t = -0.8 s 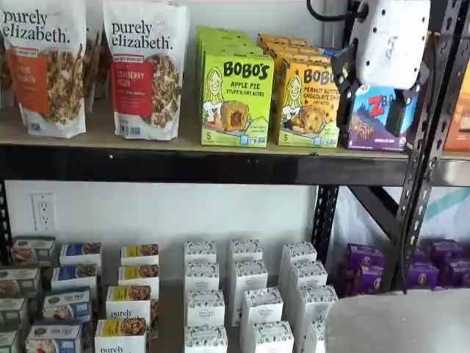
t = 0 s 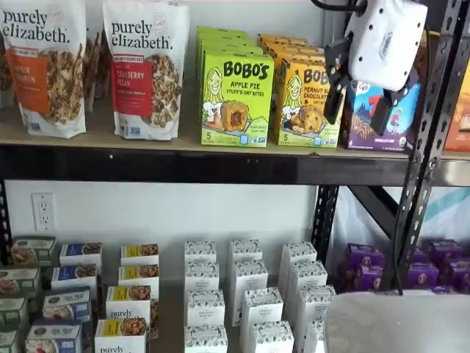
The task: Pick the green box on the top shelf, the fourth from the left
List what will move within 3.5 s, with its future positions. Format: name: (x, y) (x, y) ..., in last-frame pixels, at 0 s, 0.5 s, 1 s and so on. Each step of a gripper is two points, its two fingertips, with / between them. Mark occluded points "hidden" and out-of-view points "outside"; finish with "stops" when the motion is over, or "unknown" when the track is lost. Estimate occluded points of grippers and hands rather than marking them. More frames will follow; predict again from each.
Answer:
white gripper with black fingers: (330, 123)/(377, 133) (321, 117)/(367, 125) (310, 103)/(355, 111) (295, 87)/(339, 94) (277, 73)/(320, 81) (264, 65)/(306, 74) (255, 60)/(296, 69) (245, 54)/(286, 63)

